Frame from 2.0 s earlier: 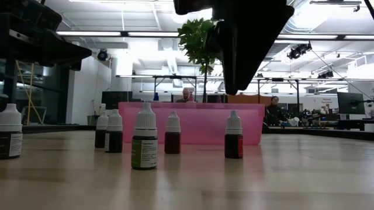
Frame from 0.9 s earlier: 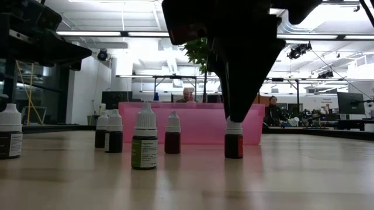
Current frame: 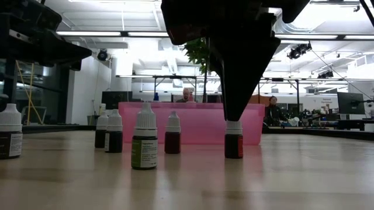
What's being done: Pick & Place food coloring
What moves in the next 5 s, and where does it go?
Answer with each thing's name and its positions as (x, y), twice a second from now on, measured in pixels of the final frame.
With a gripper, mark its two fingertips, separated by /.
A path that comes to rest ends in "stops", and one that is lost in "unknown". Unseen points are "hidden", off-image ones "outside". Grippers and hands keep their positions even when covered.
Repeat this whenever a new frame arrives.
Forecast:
red-label food coloring bottle: (234, 135) (234, 135) (234, 136) (234, 136) (233, 129) (231, 111) (234, 60) (226, 57) (214, 68) (200, 96) hidden
robot's right gripper: (234, 120)/(231, 120) (232, 120)/(234, 120) (228, 123)/(230, 123) (235, 124)/(236, 124) (236, 124)/(236, 125) (229, 103)/(231, 104) (235, 49)/(237, 51) (223, 48)/(225, 48) (216, 64)/(218, 64) (197, 94)/(200, 94) (199, 112)/(201, 111)

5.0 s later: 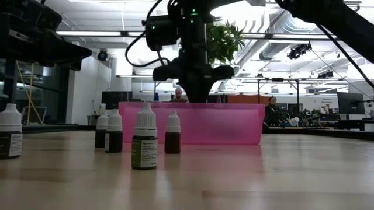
robot's right gripper: (198, 112)/(200, 111) (203, 112)/(205, 111) (201, 112)/(203, 112) (195, 112)/(197, 112) (188, 111)/(190, 111) (188, 108)/(191, 108) (201, 108)/(204, 108) (209, 107)/(212, 107) (207, 116)/(210, 116) (212, 119)/(214, 119) (215, 120)/(218, 120)

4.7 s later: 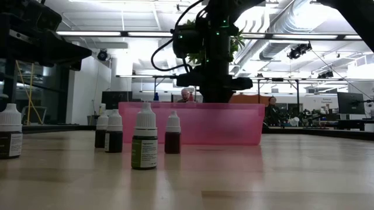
robot's right gripper: (214, 119)/(217, 119) (214, 120)/(219, 120) (214, 120)/(219, 120) (210, 103)/(215, 103) (197, 63)/(201, 65) (201, 32)/(203, 37) (198, 28)/(197, 38) (175, 73)/(174, 77) (171, 96)/(177, 101) (172, 114)/(179, 117) (165, 122)/(173, 124)

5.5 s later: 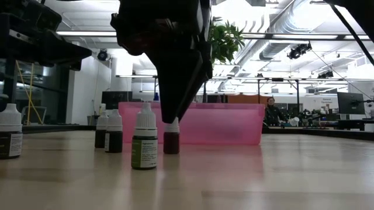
dark red food coloring bottle: (171, 134) (170, 134) (170, 124) (170, 85) (172, 36) (191, 51) (194, 85) hidden hidden hidden hidden
robot's right gripper: (169, 122)/(174, 123) (170, 122)/(172, 122) (170, 121)/(172, 121) (172, 76)/(174, 78) (172, 21)/(174, 24) (191, 44)/(193, 45) (197, 77)/(199, 77) (194, 105)/(194, 105) (194, 106)/(194, 106) (173, 78)/(173, 78) (215, 38)/(216, 38)

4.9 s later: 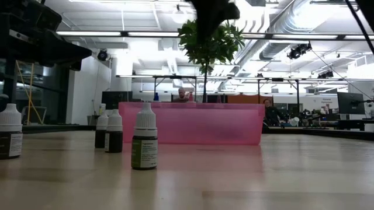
robot's right gripper: (200, 44)/(201, 45) (242, 47)/(244, 48) (257, 78)/(257, 83) (196, 59)/(194, 69) (127, 94)/(134, 106) (142, 102)/(158, 117) (142, 107)/(159, 123) (135, 117)/(152, 130) stops

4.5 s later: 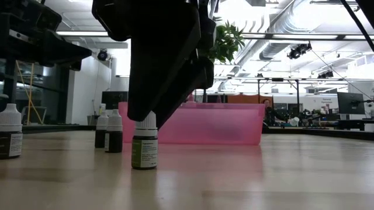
green-label food coloring bottle: (145, 138) (143, 138) (142, 139) (136, 139) (142, 132) (160, 92) (169, 47) (188, 42) (208, 38) (213, 73) hidden
robot's right gripper: (138, 120)/(150, 129) (138, 119)/(150, 129) (139, 124)/(148, 130) (136, 128)/(142, 131) (152, 121)/(156, 123) (157, 85)/(161, 89) (171, 29)/(174, 34) (187, 8)/(190, 13) (207, 32)/(209, 34) (214, 64)/(217, 65) (207, 109)/(211, 109)

